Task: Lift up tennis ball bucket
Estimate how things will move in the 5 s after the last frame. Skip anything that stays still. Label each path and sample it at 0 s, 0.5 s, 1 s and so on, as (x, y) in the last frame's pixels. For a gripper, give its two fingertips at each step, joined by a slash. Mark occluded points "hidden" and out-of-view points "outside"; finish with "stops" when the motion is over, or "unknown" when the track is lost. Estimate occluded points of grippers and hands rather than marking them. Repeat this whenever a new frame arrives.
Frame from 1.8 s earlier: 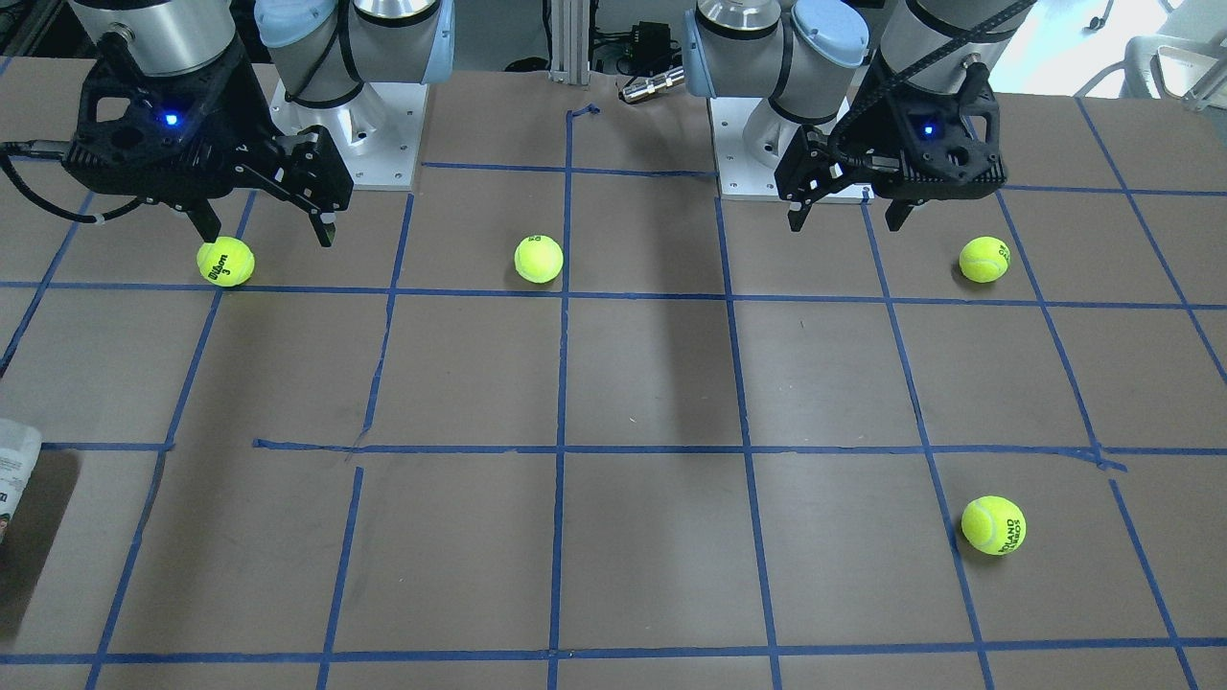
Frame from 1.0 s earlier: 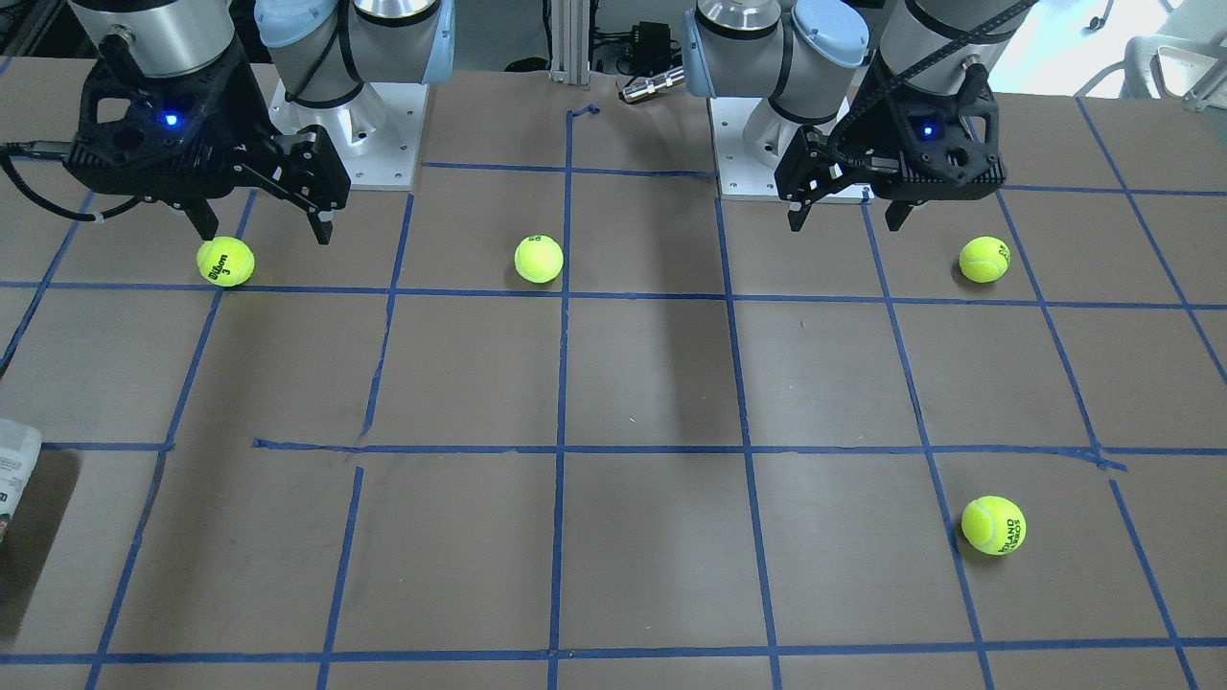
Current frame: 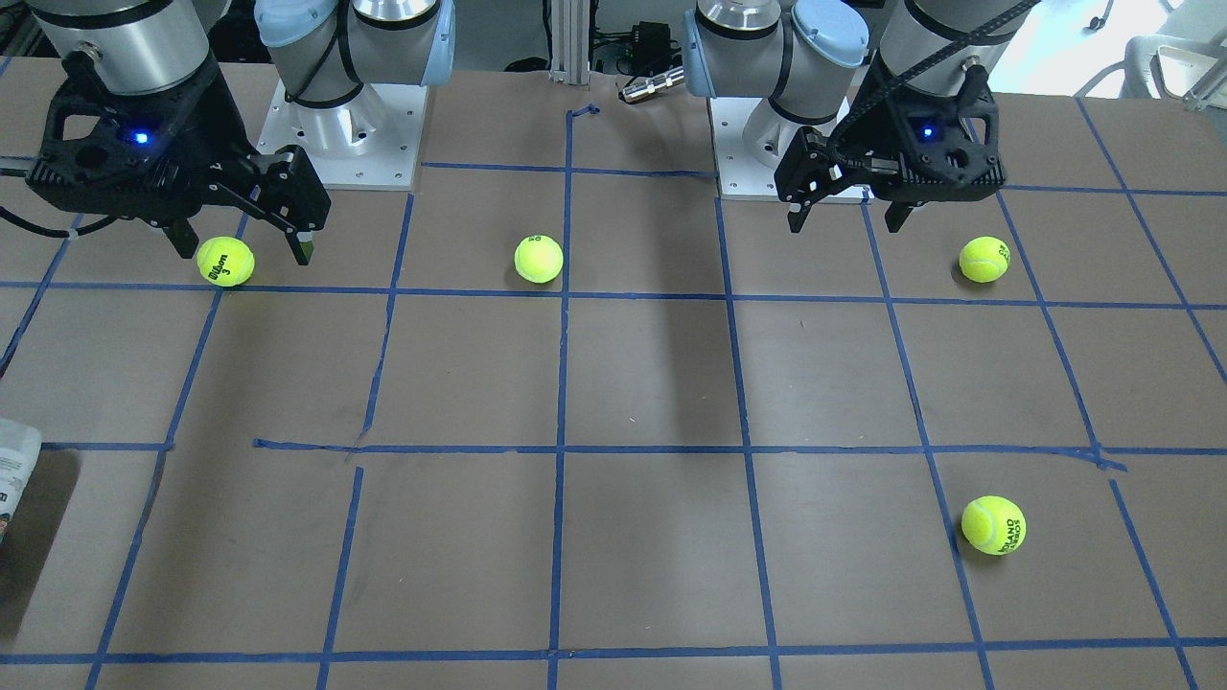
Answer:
white and blue tennis ball can: (4, 479) (4, 479) (4, 479) (4, 479) (4, 479) (4, 479) (4, 479) (20, 499) (50, 535) (79, 571) (247, 594)
robot's right gripper: (303, 259)/(197, 252) (212, 334)/(113, 319) (74, 400)/outside (6, 460)/outside outside (4, 512)/outside (19, 516)/outside (19, 515)/outside (11, 521)/outside (98, 555)/(27, 572) (271, 584)/(197, 616)

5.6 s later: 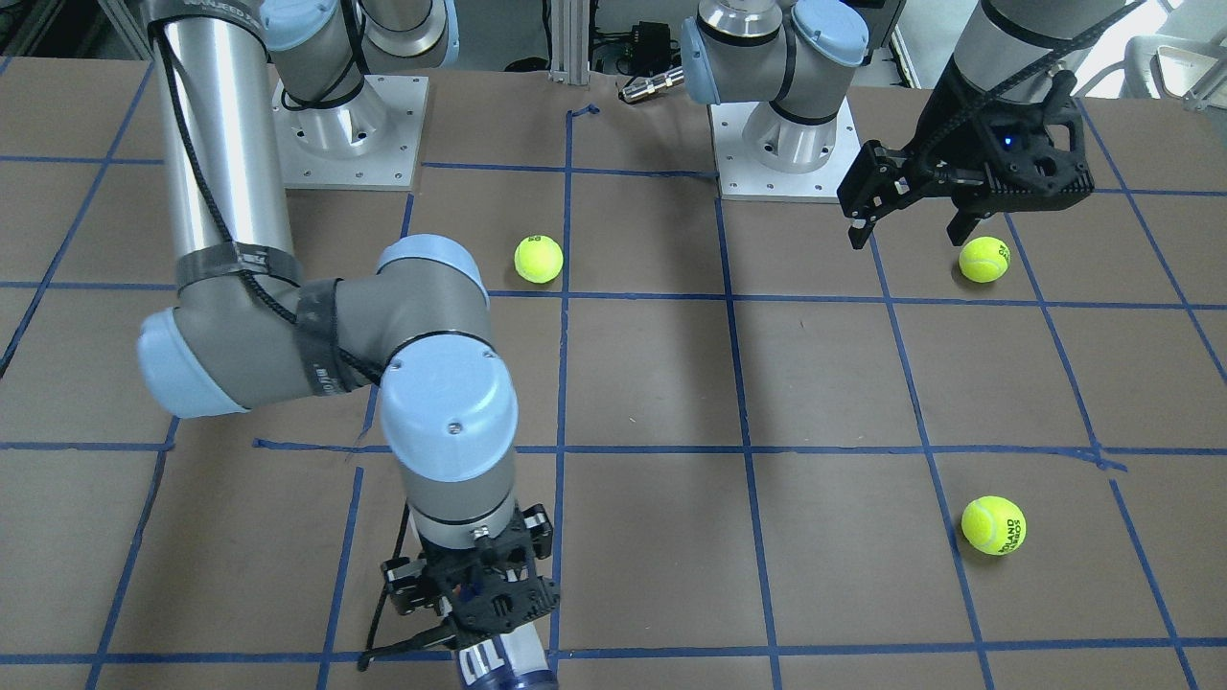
white and blue tennis ball can: (497, 617) (572, 585) (644, 554) (639, 561) (667, 547) (664, 549) (652, 554) stops
robot's left gripper: (947, 240)/(857, 243) (996, 243)/(903, 241) (1011, 242)/(918, 238) (1010, 242)/(917, 238) (1010, 242)/(917, 238) (1010, 242)/(917, 238) (1006, 243)/(913, 238) (1004, 243)/(911, 238) (1003, 242)/(911, 238) (980, 262)/(892, 254) (923, 375)/(847, 360)
robot's right gripper: (506, 576)/(438, 603) (637, 563)/(574, 578) (667, 539)/(609, 549) (645, 540)/(598, 568) (664, 523)/(645, 570) (663, 527)/(666, 576) (638, 534)/(647, 586) (630, 526)/(640, 594) (642, 516)/(652, 587) (576, 495)/(549, 576) (385, 432)/(287, 502)

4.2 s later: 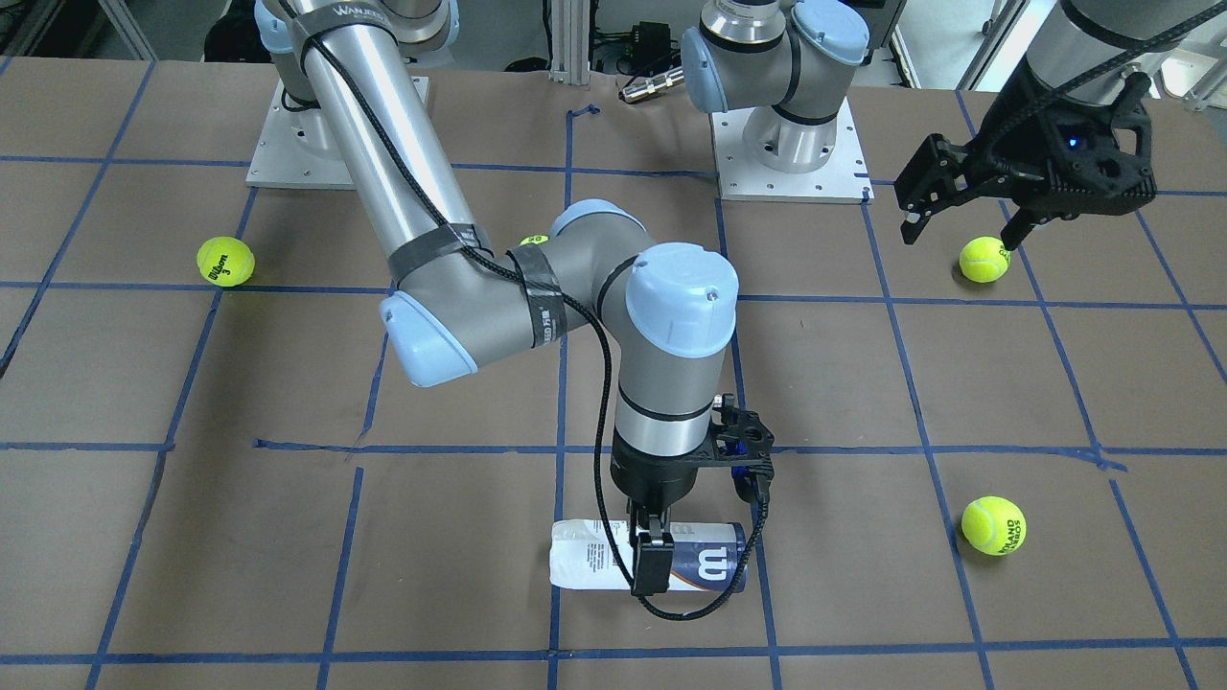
white and blue tennis ball can: (648, 556) (648, 556) (648, 556) (648, 556) (648, 556) (645, 557) (631, 561) (632, 567) (668, 577) (705, 588) (711, 563)
robot's left gripper: (998, 245)/(907, 240) (962, 292)/(878, 281) (888, 431)/(819, 414) (821, 515)/(767, 499) (778, 548)/(734, 537) (743, 546)/(701, 536) (714, 543)/(676, 531) (688, 542)/(670, 537) (714, 561)/(707, 560) (743, 566)/(742, 566) (740, 516)/(740, 516)
robot's right gripper: (633, 511)/(636, 586) (510, 481)/(459, 563) (329, 397)/(213, 455) (277, 319)/(149, 347) (264, 278)/(136, 287) (291, 256)/(172, 247) (328, 251)/(217, 246) (348, 251)/(242, 245) stops

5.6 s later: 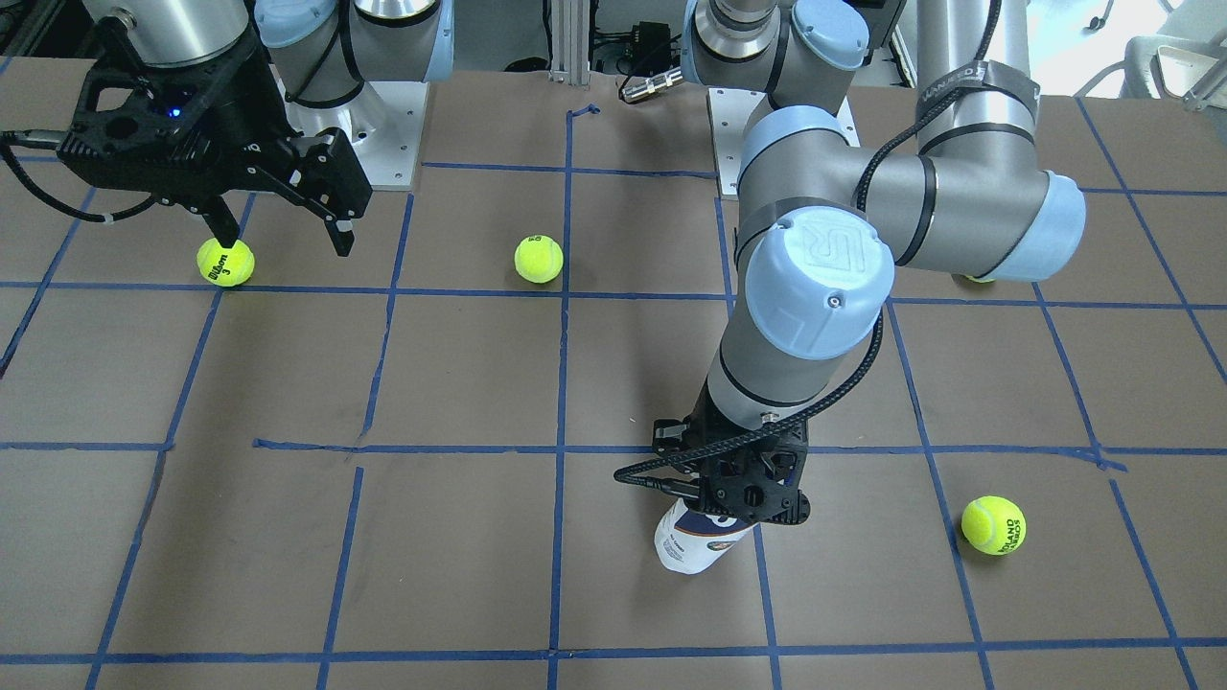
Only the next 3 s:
robot's left gripper: (705, 483)/(705, 483) (680, 475)/(680, 475) (694, 467)/(642, 460) (738, 421)/(642, 409) (812, 339)/(712, 331) (901, 283)/(806, 278) (918, 255)/(823, 250)

